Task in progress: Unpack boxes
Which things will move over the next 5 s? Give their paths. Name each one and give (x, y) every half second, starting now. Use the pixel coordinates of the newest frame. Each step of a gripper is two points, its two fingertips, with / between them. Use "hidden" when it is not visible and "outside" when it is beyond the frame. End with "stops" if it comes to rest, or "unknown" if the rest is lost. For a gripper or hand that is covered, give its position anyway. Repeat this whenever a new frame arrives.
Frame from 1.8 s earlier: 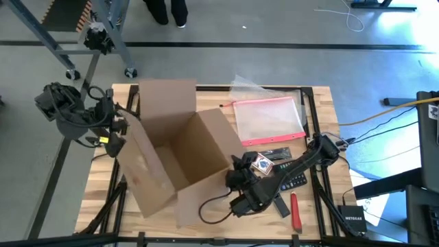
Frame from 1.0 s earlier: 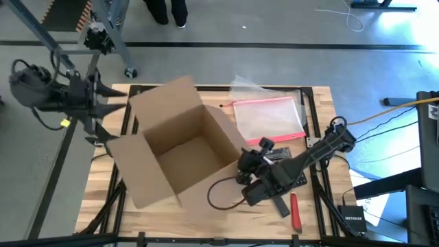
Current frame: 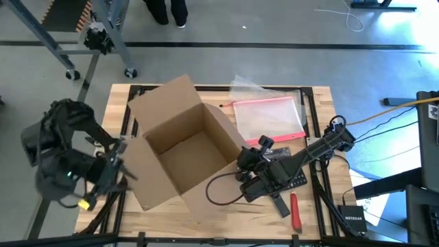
brown cardboard box: (184, 151) (184, 151) (183, 151) (183, 152) (186, 157) (194, 169) (197, 174) (191, 162) (189, 127) (184, 124) (178, 131)
robot's left gripper: (137, 180)/(132, 189) (114, 217)/(110, 227) (128, 221)/(125, 231) (138, 204)/(135, 211) (156, 191)/(154, 196) (158, 179)/(158, 179) (142, 142)/(142, 142) (142, 122)/(142, 122) (142, 119)/(142, 119) (143, 129)/(143, 129) (132, 144)/(132, 144)
robot's right gripper: (243, 149)/(243, 149) (242, 149)/(242, 149) (241, 150)/(241, 150) (241, 150)/(241, 150) (240, 151)/(240, 151) (242, 151)/(245, 146) (250, 159)/(254, 150) (245, 151)/(249, 143) (243, 148)/(247, 140) (249, 151)/(253, 146) (239, 159)/(243, 154)

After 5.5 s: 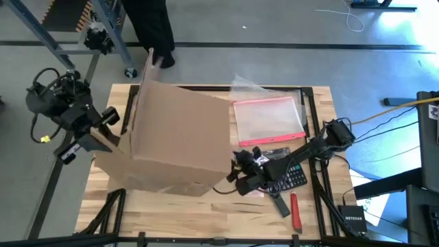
brown cardboard box: (171, 137) (167, 135) (164, 137) (164, 147) (173, 162) (181, 177) (179, 183) (178, 187) (183, 187) stops
robot's left gripper: (112, 151)/(112, 151) (103, 156)/(103, 156) (103, 154)/(103, 154) (127, 122)/(127, 122) (143, 124)/(143, 124) (150, 141)/(150, 142) (149, 142)/(150, 145) (143, 125)/(144, 130) (154, 145)/(153, 153) (160, 158)/(160, 165) (160, 156)/(160, 164)
robot's right gripper: (228, 156)/(233, 152) (223, 129)/(226, 124) (203, 125)/(205, 121) (212, 164)/(215, 159) (235, 174)/(239, 168) (237, 162)/(242, 157) (227, 159)/(230, 153) (222, 156)/(225, 151) (221, 158)/(224, 153) (245, 183)/(247, 178) (283, 207)/(288, 204)

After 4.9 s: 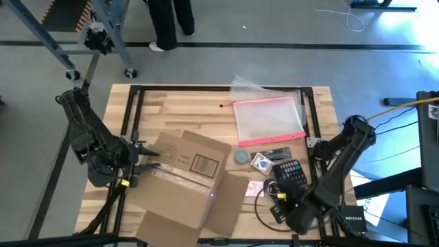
robot's right gripper: (279, 207)/(284, 204) (288, 206)/(299, 203) (288, 202)/(296, 200) (290, 202)/(294, 200) (294, 204)/(294, 203) (294, 212)/(302, 208) (294, 213)/(303, 210) (295, 218)/(300, 212) (307, 218)/(309, 209) (293, 215)/(295, 206) (292, 210)/(296, 202)

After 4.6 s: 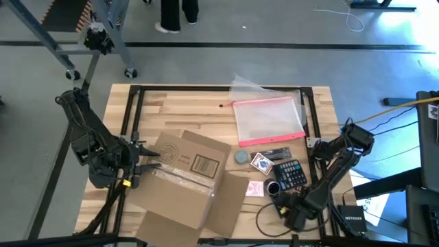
robot's right gripper: (289, 213)/(292, 205) (294, 210)/(299, 203) (291, 210)/(298, 205) (288, 209)/(296, 201) (291, 206)/(294, 203) (292, 210)/(296, 207) (294, 210)/(296, 208) (293, 207)/(297, 203) (293, 201)/(299, 193) (292, 200)/(297, 192) (292, 198)/(294, 195)

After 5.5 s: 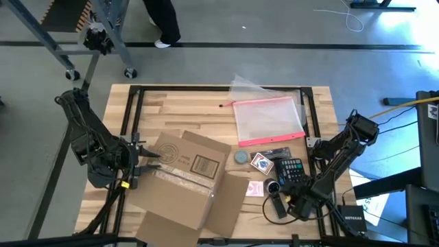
robot's right gripper: (292, 198)/(294, 194) (291, 200)/(293, 196) (291, 207)/(292, 204) (288, 207)/(292, 203) (286, 204)/(292, 200) (286, 204)/(291, 201) (285, 202)/(289, 200) stops

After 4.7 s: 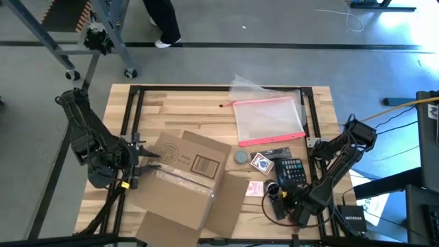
red utility knife: (293, 213) (291, 212) (291, 212) (290, 212) (290, 212) (288, 213) (285, 215) (281, 218) (270, 220) stops
black handheld tool with round head: (274, 199) (274, 199) (274, 199) (274, 199) (274, 199) (273, 200) (272, 202) (269, 204) (264, 207) stops
robot's left gripper: (161, 158)/(161, 166) (161, 158)/(161, 166) (161, 158)/(161, 166) (161, 158)/(161, 166) (161, 158)/(161, 166) (161, 158)/(161, 166) (161, 158)/(161, 166) (161, 158)/(161, 166) (161, 159)/(161, 167) (168, 168)/(166, 177) (151, 180)/(147, 189)
robot's right gripper: (285, 200)/(286, 199) (288, 198)/(288, 198) (289, 204)/(289, 204) (293, 217)/(303, 208) (294, 214)/(302, 206) (296, 212)/(300, 209) (295, 218)/(297, 215) (289, 215)/(290, 215) (286, 218)/(286, 218) (272, 221)/(276, 215) (265, 224)/(268, 217)

